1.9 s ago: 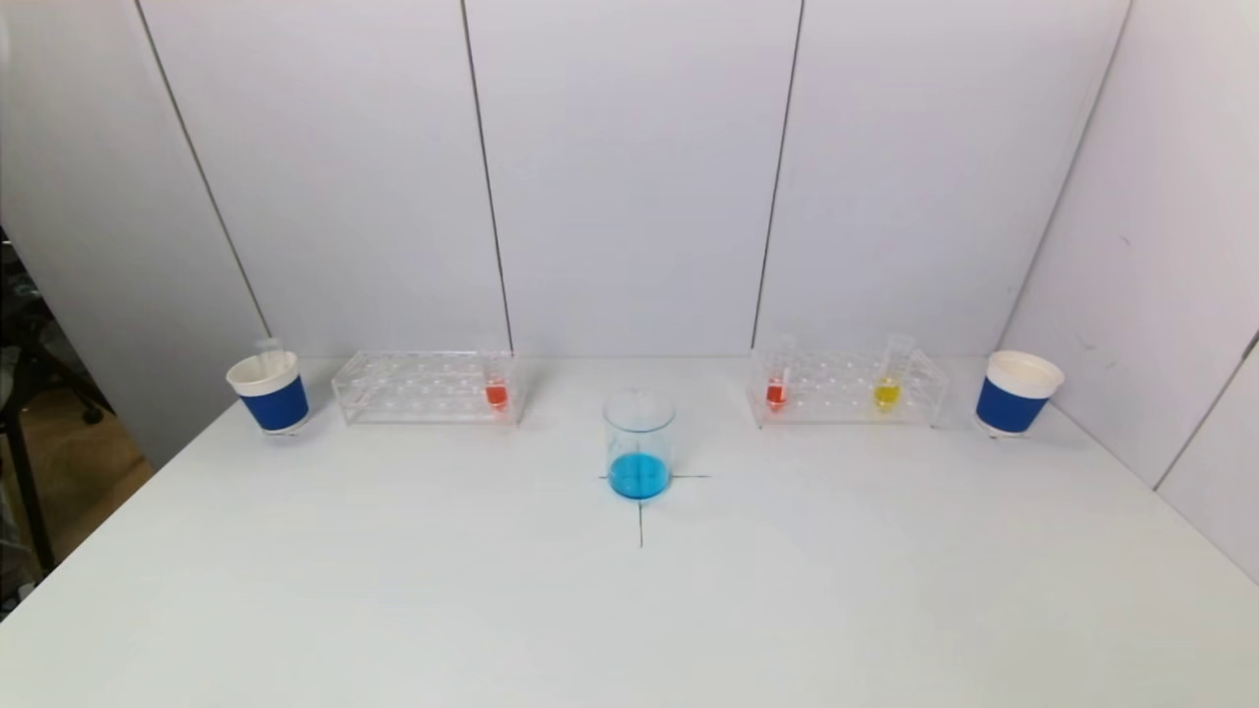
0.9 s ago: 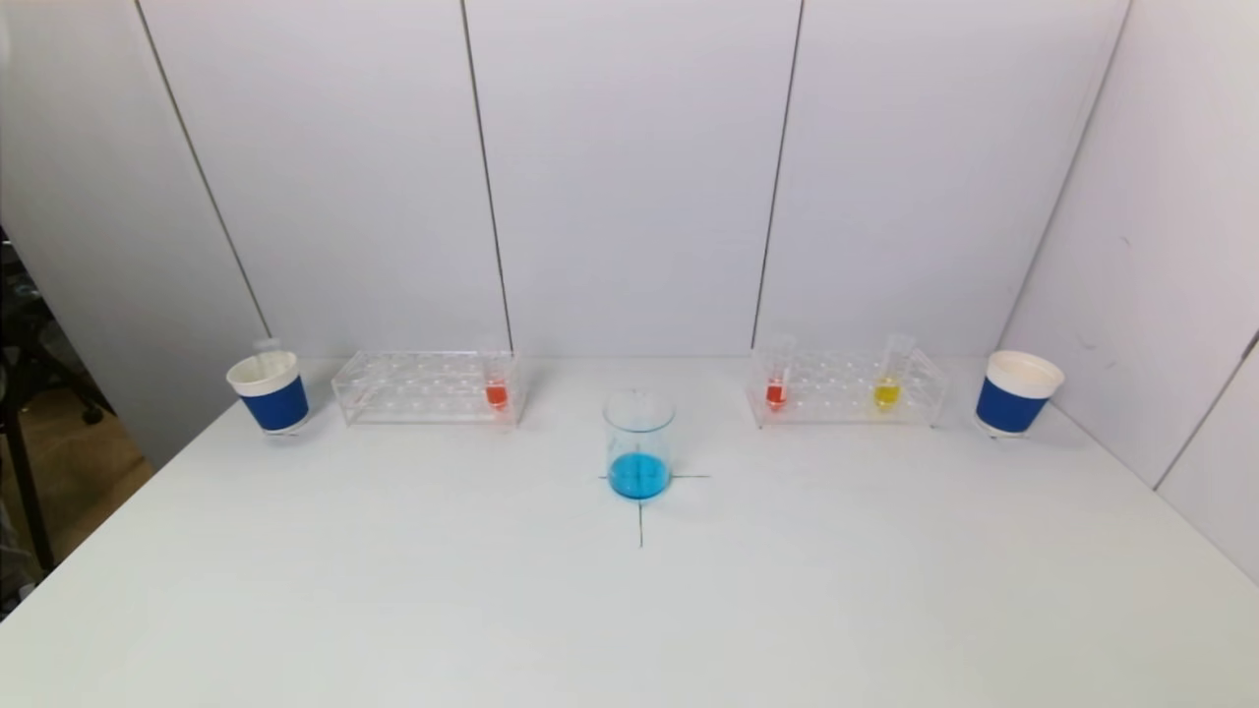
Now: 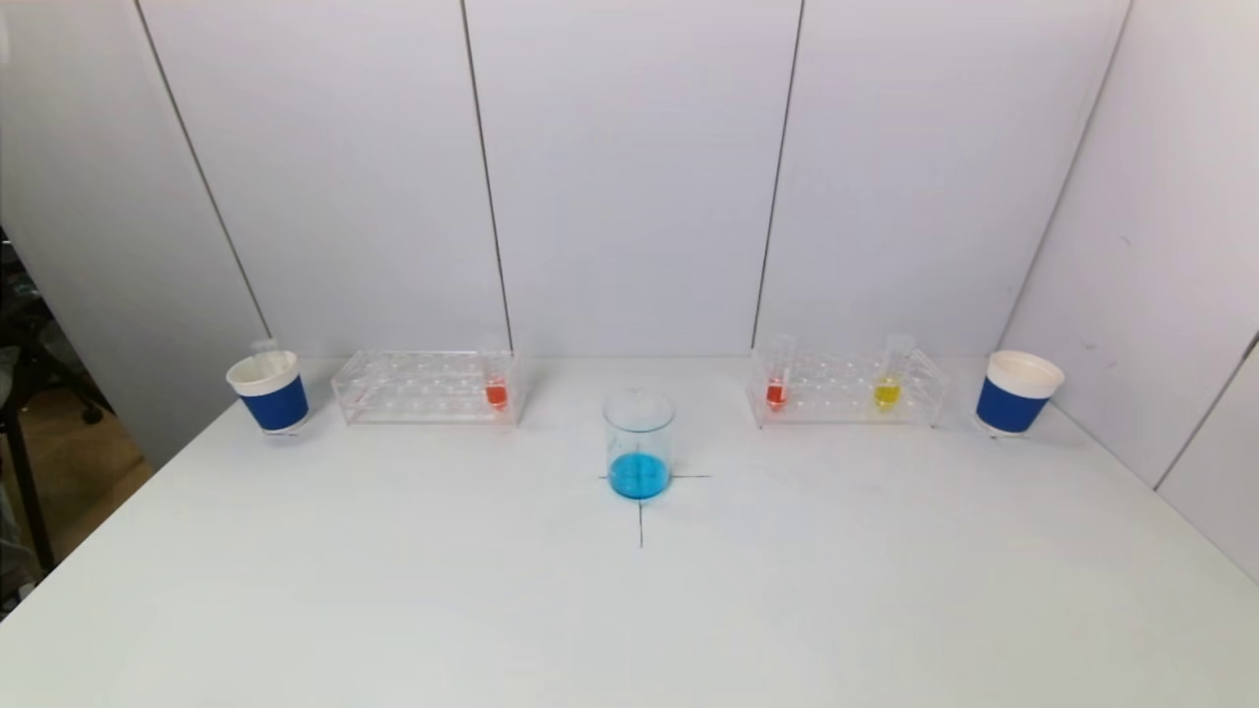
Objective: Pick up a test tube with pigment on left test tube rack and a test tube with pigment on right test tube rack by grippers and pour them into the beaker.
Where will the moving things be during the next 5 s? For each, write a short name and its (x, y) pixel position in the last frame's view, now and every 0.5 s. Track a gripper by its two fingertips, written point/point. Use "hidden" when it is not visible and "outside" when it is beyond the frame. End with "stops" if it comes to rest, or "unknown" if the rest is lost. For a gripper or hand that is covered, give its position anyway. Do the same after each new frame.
robot's right gripper: outside (1029, 225)/(1161, 230) (865, 267)/(975, 270) (786, 316)/(879, 318) (761, 346)/(845, 348) (754, 356)/(834, 359) (751, 357)/(829, 360) (749, 351)/(826, 354) stops

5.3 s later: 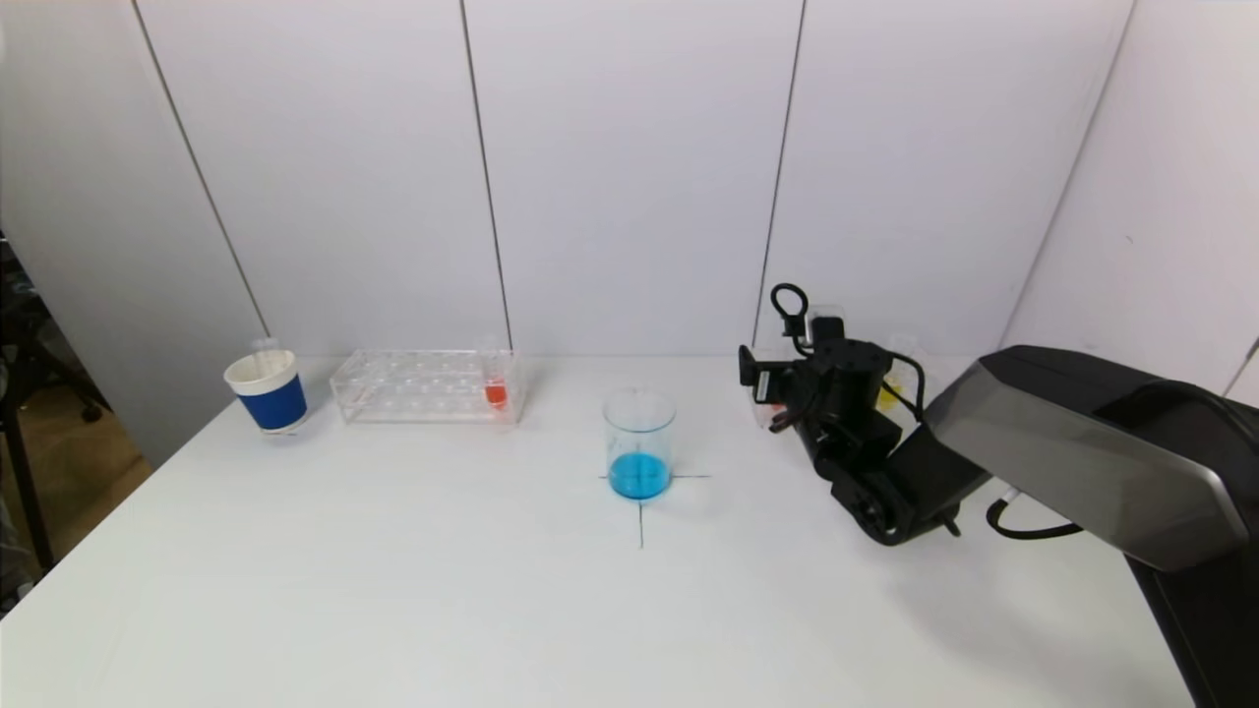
test tube with red pigment: (779, 376) (779, 376) (779, 376) (779, 376) (779, 376) (779, 376) (779, 376) (780, 372) (789, 348) (805, 292) (804, 228)
robot's right gripper: (751, 342)/(826, 346) (749, 341)/(823, 344) (749, 342)/(823, 345) (747, 341)/(820, 342) (747, 340)/(820, 342) (764, 340)/(806, 342) (777, 339)/(796, 340) (777, 339)/(796, 340) (784, 316)/(804, 316) (802, 254)/(824, 254) (805, 168)/(829, 167)

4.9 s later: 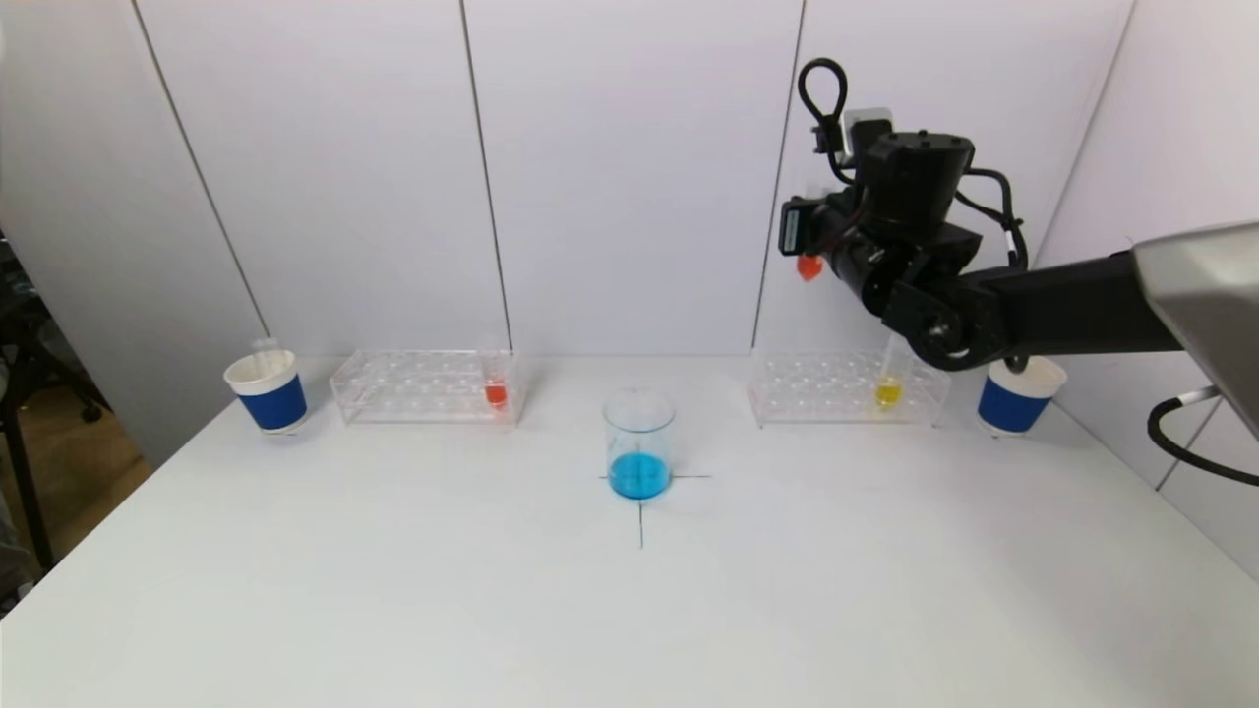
test tube with red pigment: (814, 232) (774, 218) (733, 204) (707, 238) (685, 273) (674, 294) (666, 318) (664, 339) (663, 348) (661, 345) (658, 338)
robot's right gripper: (805, 191)/(829, 191) (786, 145)/(810, 142) (719, 156)/(742, 151) (667, 203)/(684, 187) (656, 254)/(664, 232) (642, 280)/(646, 256) (638, 319)/(637, 295) (635, 348)/(632, 326) (638, 363)/(634, 342) (637, 360)/(631, 339) (637, 349)/(630, 330)

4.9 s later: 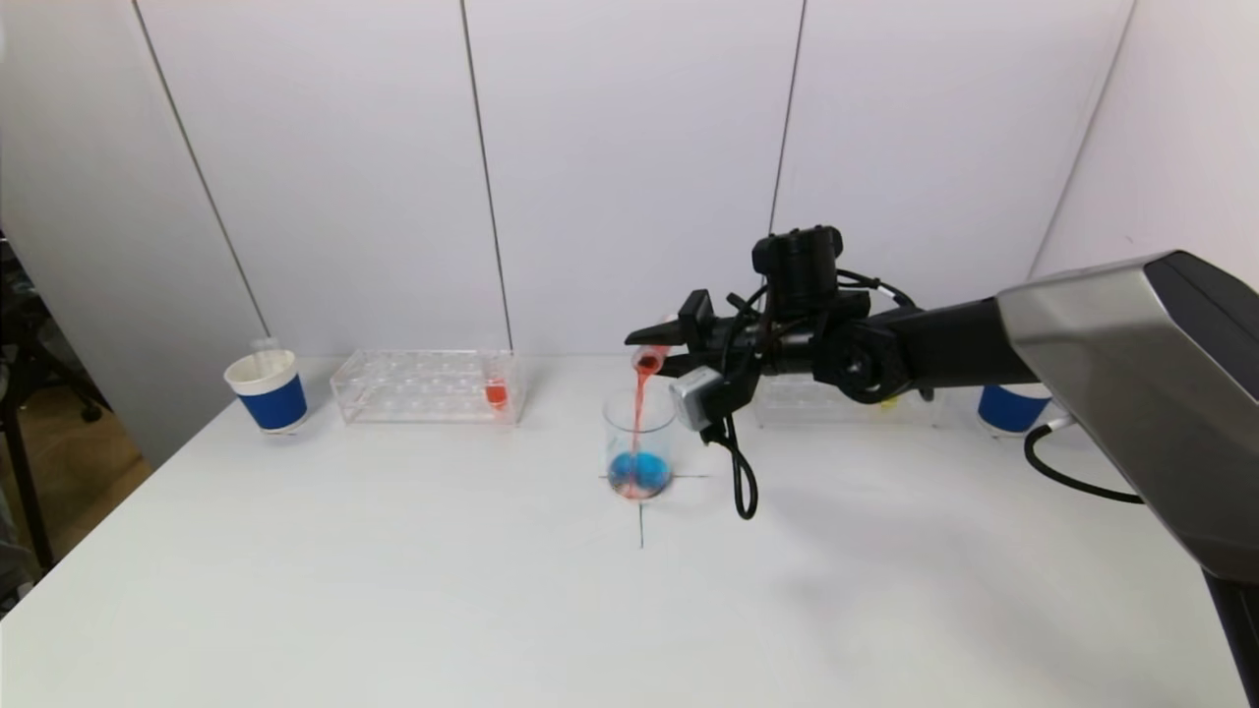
test tube with red pigment: (659, 340) (657, 331) (659, 321) (657, 315) (657, 322) (668, 321) (691, 253) (737, 176) (867, 128) (1034, 131) (1112, 171)
robot's right gripper: (637, 352)/(630, 332) (637, 343)/(629, 325) (637, 331)/(628, 314) (635, 327)/(626, 310) (635, 329)/(626, 313) (643, 328)/(637, 307) (655, 246)/(661, 221) (695, 159)/(712, 142) (838, 65)/(864, 60) (1027, 81)/(1056, 81) (1132, 127)/(1162, 130)

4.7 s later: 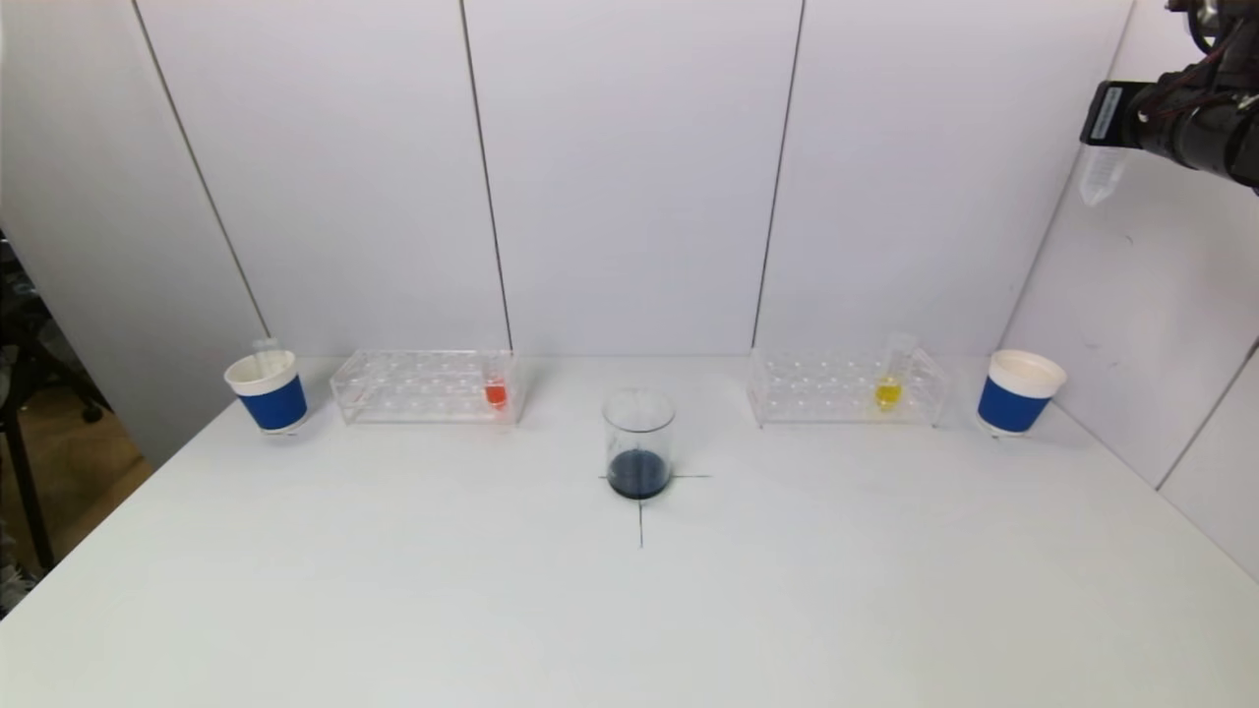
test tube with red pigment: (1111, 144) (1113, 195) (1102, 241) (1075, 275) (1062, 302) (1045, 324) (1030, 345) (1022, 358) (1021, 363) (1018, 369) (1011, 378)
robot's right gripper: (1102, 96)/(1132, 97) (1129, 160)/(1157, 165) (1104, 202)/(1131, 208) (1076, 238)/(1101, 243) (1061, 265)/(1085, 270) (1041, 290)/(1064, 294) (1026, 305)/(1049, 310) (1019, 324)/(1042, 329) (1019, 326)/(1042, 330) (1019, 325)/(1043, 330) (998, 321)/(1065, 335)

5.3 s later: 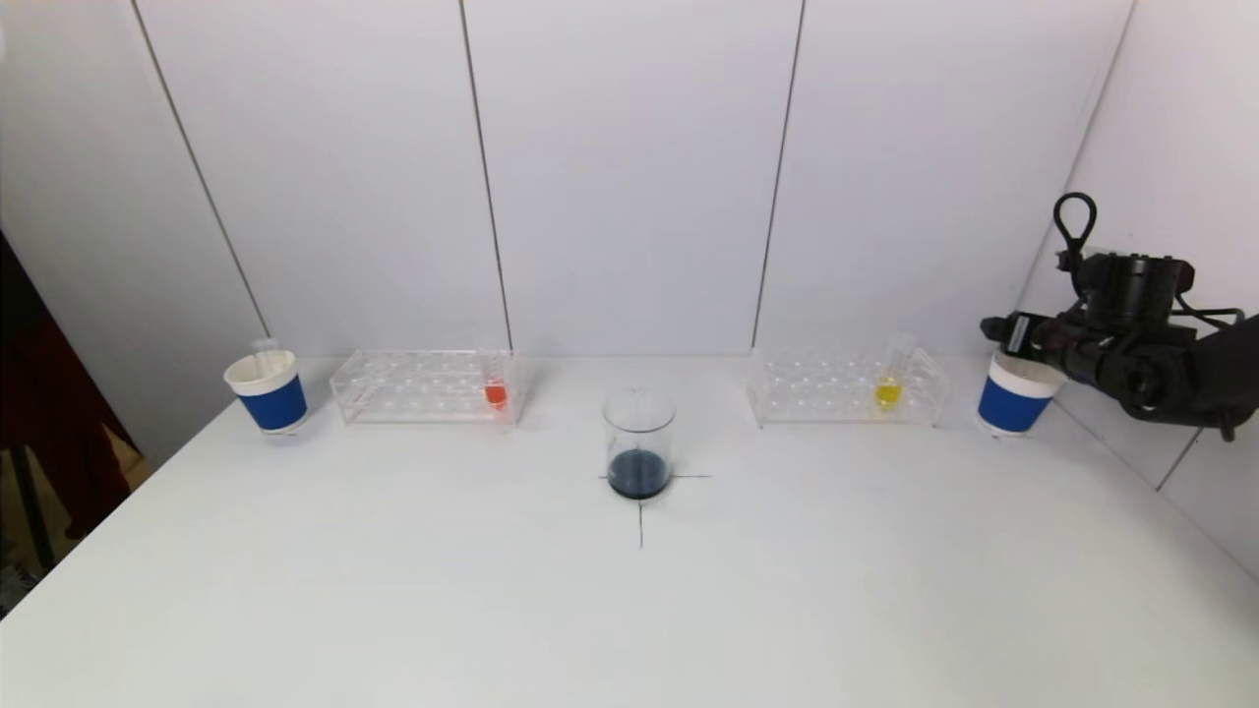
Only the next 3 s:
robot's right gripper: (992, 316)/(1077, 334) (989, 320)/(1082, 337) (1020, 323)/(1139, 339) (1164, 388)/outside outside outside outside

